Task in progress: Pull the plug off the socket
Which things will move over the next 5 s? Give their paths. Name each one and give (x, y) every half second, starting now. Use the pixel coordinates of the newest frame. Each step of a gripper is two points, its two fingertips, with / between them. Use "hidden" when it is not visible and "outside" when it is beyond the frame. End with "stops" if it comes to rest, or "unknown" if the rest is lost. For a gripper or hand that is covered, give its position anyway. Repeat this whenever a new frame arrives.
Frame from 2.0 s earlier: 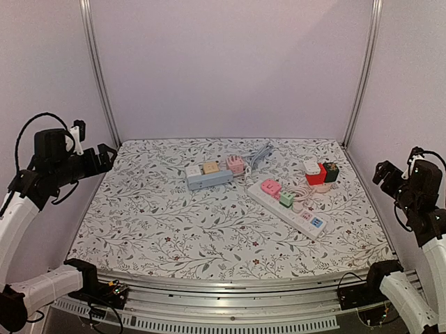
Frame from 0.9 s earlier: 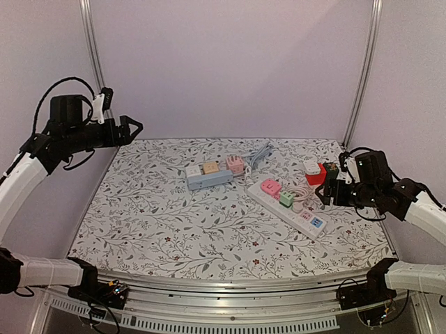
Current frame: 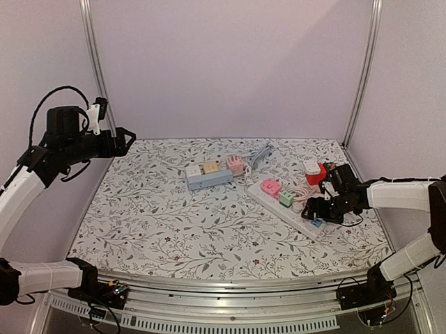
dark green cube plug: (330, 172) (329, 177) (329, 187) (329, 187) (329, 187) (327, 189) (305, 199) (284, 207) stops
long white power strip: (286, 209) (278, 211) (268, 214) (268, 214) (268, 214) (262, 216) (238, 231) (216, 247) stops
blue power strip with adapters: (211, 175) (211, 175) (211, 175) (211, 175) (211, 175) (209, 175) (186, 178) (163, 182) stops
round pink socket: (321, 185) (319, 191) hidden hidden hidden hidden hidden (272, 221) hidden hidden (272, 222)
red cube adapter: (316, 175) (314, 179) (312, 188) (312, 188) (312, 188) (309, 190) (287, 199) (265, 208) stops
white square plug: (311, 167) (309, 171) (307, 179) (307, 179) (307, 179) (304, 180) (281, 190) (257, 199) stops
robot's left gripper: (112, 138)/(135, 137) (111, 138)/(135, 137) (111, 139)/(135, 138) (110, 139)/(134, 138) (110, 139)/(134, 138) (110, 139)/(134, 138) (112, 140)/(136, 139) (113, 141)/(137, 139) (146, 150)/(169, 153) (186, 136)/(208, 142) (175, 136)/(199, 143)
robot's right gripper: (303, 214)/(323, 218) (290, 226)/(310, 225) (269, 233)/(292, 226) (268, 236)/(293, 226) (268, 236)/(290, 227) (264, 236)/(284, 227) (243, 256)/(262, 242) (224, 269)/(243, 252) (248, 217)/(278, 204) (291, 207)/(321, 205) (280, 208)/(308, 207)

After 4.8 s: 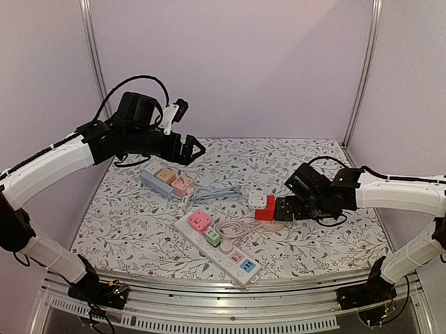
dark green cube plug: (284, 208) (282, 208) (282, 208) (281, 207) (275, 209) (268, 213) (258, 220) stops
long white power strip: (217, 247) (217, 247) (217, 247) (217, 247) (214, 249) (209, 252) (198, 258) stops
round pink socket: (272, 222) (272, 222) (272, 222) (271, 221) (266, 223) (258, 228) (249, 235) stops
red cube adapter: (265, 208) (265, 208) (265, 208) (263, 207) (257, 211) (249, 217) (240, 224) stops
white square plug: (257, 200) (257, 200) (257, 200) (256, 199) (249, 203) (241, 210) (231, 219) stops
robot's left gripper: (181, 144)/(204, 151) (175, 136)/(199, 143) (174, 137)/(198, 144) (174, 137)/(198, 144) (174, 137)/(198, 144) (196, 157)/(219, 167) (212, 199)/(233, 206) (219, 216)/(235, 218) (223, 220)/(235, 221) (226, 218)/(234, 218) (227, 218)/(235, 218)
robot's right gripper: (289, 209)/(318, 208) (276, 205)/(302, 204) (276, 206)/(301, 206) (275, 204)/(297, 206) (273, 204)/(289, 205) (259, 215)/(275, 212) (251, 221)/(267, 218) (251, 222)/(267, 218) (249, 222)/(265, 218) (250, 222)/(266, 218) (255, 215)/(266, 215)

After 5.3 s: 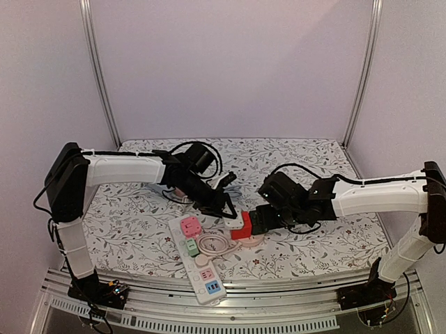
robot's right gripper: (256, 219)/(277, 216) (254, 224)/(278, 218) (253, 225)/(277, 220) (253, 224)/(271, 221) (252, 224)/(268, 220) (254, 222)/(270, 220) (253, 224)/(269, 220) (254, 223)/(270, 220) stops

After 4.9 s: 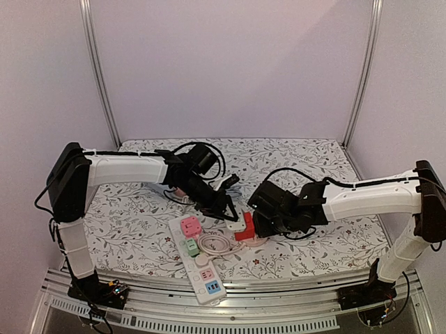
dark green cube plug: (263, 224) (264, 224) (264, 224) (261, 225) (263, 223) (260, 226) (259, 226) (262, 218) (269, 218) (291, 215) (305, 212)
robot's right gripper: (257, 225)/(273, 221) (257, 225)/(274, 221) (256, 226)/(273, 221) (254, 226)/(270, 219) (257, 224)/(273, 221) (253, 226)/(270, 219) (254, 226)/(271, 219) (252, 216)/(269, 212) (261, 212)/(278, 208) (302, 211)/(317, 212) (304, 210)/(318, 212)

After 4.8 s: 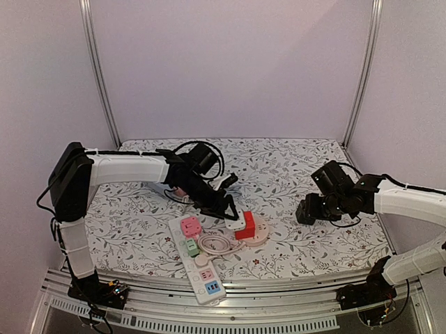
robot's left gripper: (225, 218)/(237, 219) (221, 218)/(237, 220) (223, 214)/(237, 216) (225, 216)/(240, 215) (227, 216)/(241, 215) (238, 209)/(250, 209) (223, 212)/(237, 210) (229, 222)/(243, 218) (228, 220)/(243, 216) (230, 223)/(245, 219) (234, 227)/(249, 224)
robot's right gripper: (303, 209)/(318, 212) (304, 212)/(319, 214) (301, 212)/(324, 215) (303, 205)/(328, 209) (304, 205)/(329, 209) (304, 205)/(329, 209) (297, 206)/(321, 209) (263, 223)/(281, 223) (254, 220)/(268, 222) (253, 219)/(262, 221) (253, 218)/(259, 220)

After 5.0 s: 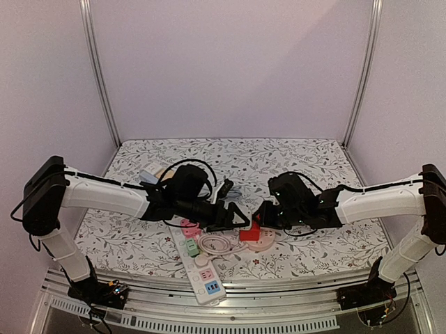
round pink socket: (260, 237) (260, 237) (259, 237) (261, 238) (261, 238) (260, 239) (260, 239) (258, 238) (247, 234) stops
red cube adapter: (249, 228) (249, 228) (249, 228) (250, 228) (250, 228) (250, 229) (250, 229) (248, 228) (237, 226) (238, 227) (239, 229)
white square plug: (242, 221) (246, 218) (250, 216) (252, 216) (252, 217) hidden hidden hidden hidden hidden hidden
robot's left gripper: (234, 227)/(249, 224) (238, 223)/(253, 219) (248, 215)/(262, 212) (226, 204)/(240, 200) (198, 206)/(215, 201) (191, 212)/(207, 209) (189, 211)/(205, 207) (190, 211)/(206, 207) (194, 212)/(210, 206) (211, 220)/(225, 215) (223, 224)/(235, 219)
robot's right gripper: (253, 219)/(259, 220) (254, 218)/(259, 219) (253, 217)/(259, 219) (266, 216)/(277, 217) (253, 211)/(271, 210) (242, 224)/(258, 221) (243, 221)/(256, 219) (245, 223)/(252, 222) (234, 225)/(239, 224) (235, 226)/(239, 225) (239, 224)/(243, 224)

